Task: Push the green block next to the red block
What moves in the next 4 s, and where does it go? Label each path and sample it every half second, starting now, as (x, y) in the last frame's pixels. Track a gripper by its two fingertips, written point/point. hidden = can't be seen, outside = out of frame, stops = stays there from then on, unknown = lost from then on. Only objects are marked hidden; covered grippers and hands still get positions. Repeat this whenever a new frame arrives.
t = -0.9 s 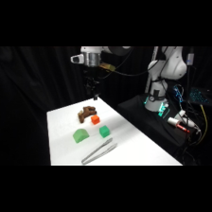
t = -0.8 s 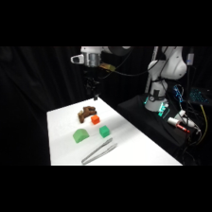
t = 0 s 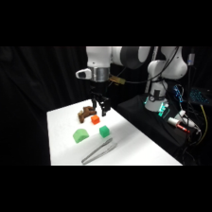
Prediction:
green cube block: (104, 132) (104, 132) (104, 132) (104, 132) (104, 130) (103, 128) (101, 126) (100, 122) (100, 122)
gripper: (95, 107)/(104, 116) (98, 116)/(107, 125) (105, 124)/(114, 133) (108, 129)/(117, 139) (110, 133)/(118, 142) (106, 133)/(114, 142) (103, 127)/(109, 136) (102, 122)/(107, 130) (104, 119)/(110, 127)

